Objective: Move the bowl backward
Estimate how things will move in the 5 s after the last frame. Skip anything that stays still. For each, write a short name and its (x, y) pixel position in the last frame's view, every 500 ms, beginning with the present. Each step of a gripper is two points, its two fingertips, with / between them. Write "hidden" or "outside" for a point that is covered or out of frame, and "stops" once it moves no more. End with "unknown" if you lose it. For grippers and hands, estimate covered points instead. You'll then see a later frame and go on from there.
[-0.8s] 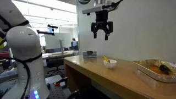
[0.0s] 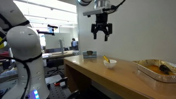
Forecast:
white bowl: (110, 64) (110, 64) (110, 64) (110, 64) (110, 64) (110, 64) (109, 64) (107, 62) (106, 60) (104, 57) (107, 58)
yellow marker: (107, 60) (107, 60) (107, 60) (107, 60) (107, 60) (107, 60) (105, 59) (103, 58) (102, 56) (100, 54) (103, 55)
gripper: (106, 41)/(96, 39) (110, 48)/(101, 46) (117, 58)/(108, 55) (119, 63)/(110, 59) (119, 66)/(110, 61) (116, 67)/(111, 63) (114, 66)/(113, 65) (114, 63)/(114, 63) (113, 58)/(112, 58) (110, 56)/(110, 56) (113, 58)/(112, 58)

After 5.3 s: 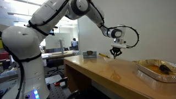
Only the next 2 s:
gripper: (114, 59)/(114, 58) (116, 60)/(115, 60) (117, 61)/(114, 60) (121, 55)/(113, 53) (118, 46)/(110, 45)

